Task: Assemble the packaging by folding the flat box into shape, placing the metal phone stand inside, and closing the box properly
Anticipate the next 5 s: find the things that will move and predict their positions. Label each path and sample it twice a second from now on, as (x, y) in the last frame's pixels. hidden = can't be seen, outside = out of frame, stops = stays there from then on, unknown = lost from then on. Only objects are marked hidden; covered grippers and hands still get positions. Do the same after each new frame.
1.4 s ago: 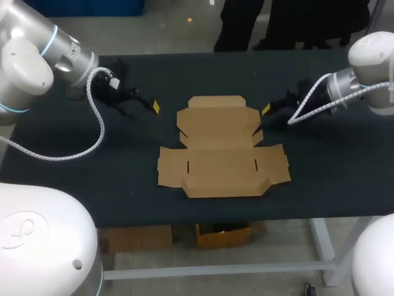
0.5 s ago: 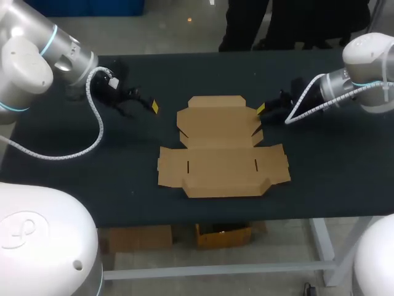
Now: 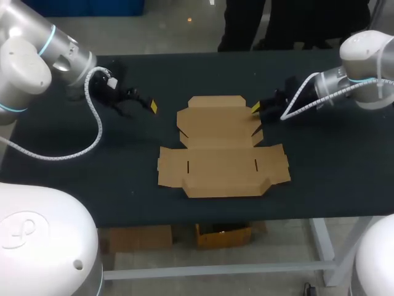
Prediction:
brown cardboard box: (222, 150) (222, 149) (222, 149) (222, 148) (221, 147) (221, 146) (220, 144) (218, 140) (216, 135) (215, 132) (213, 128)
robot's left gripper: (142, 111) (141, 111) (140, 112) (139, 113) (142, 110) (142, 110) (142, 109) (147, 101) (156, 98) (163, 96) (170, 95)
robot's right gripper: (259, 115) (257, 118) (256, 118) (255, 118) (256, 115) (258, 115) (258, 112) (256, 108) (255, 104) (255, 101) (253, 98)

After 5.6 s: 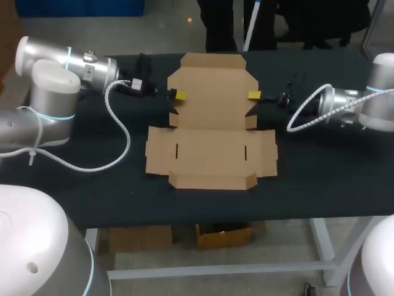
brown cardboard box: (212, 125) (210, 123) (209, 122) (209, 122) (209, 121) (208, 120) (208, 117) (208, 110) (210, 101) (215, 95) (215, 94)
robot's left gripper: (179, 94) (185, 93) (188, 93) (189, 93) (189, 92) (189, 92) (188, 90) (188, 82) (190, 72) (195, 66) (196, 65)
robot's right gripper: (253, 96) (251, 95) (250, 94) (249, 94) (250, 94) (249, 93) (256, 91) (266, 93) (273, 96) (282, 105) (284, 109)

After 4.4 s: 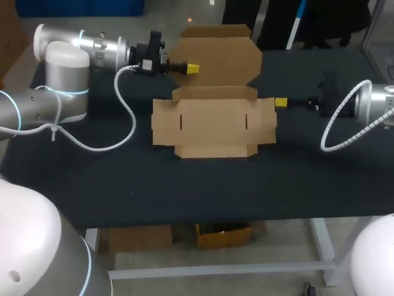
brown cardboard box: (215, 95) (215, 94) (216, 94) (217, 92) (220, 89) (222, 86) (223, 87) stops
robot's left gripper: (194, 67) (196, 65) (196, 65) (197, 63) (199, 58) (201, 57) (202, 57) (202, 57) (204, 57) (203, 58) (204, 62)
robot's right gripper: (280, 103) (284, 109) (284, 109) (287, 112) (290, 119) (288, 124) (282, 129) (280, 131) (269, 141) (263, 148) (263, 152)

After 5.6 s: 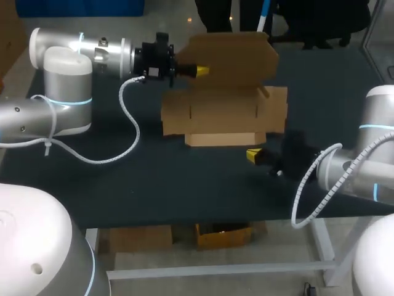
robot's right gripper: (253, 154) (246, 152) (238, 150) (231, 148) (227, 146) (226, 145) stops

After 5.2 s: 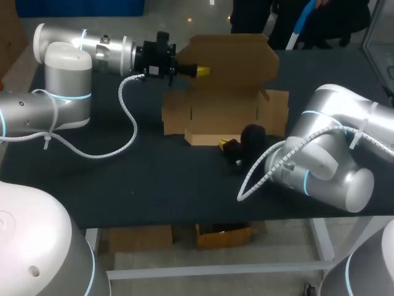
brown cardboard box: (225, 92) (225, 92) (225, 92) (225, 92) (226, 94) (227, 98) (228, 100) stops
robot's left gripper: (205, 67) (205, 67) (205, 67) (205, 67) (204, 72) (205, 80) (206, 84) (206, 88) stops

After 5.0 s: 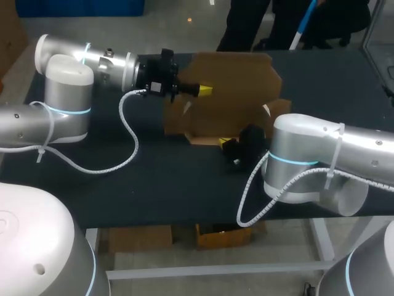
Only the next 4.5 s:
robot's right gripper: (225, 142) (225, 142) (225, 142) (226, 142) (237, 149) (254, 152) (272, 153) (288, 152) (300, 153) (313, 151)

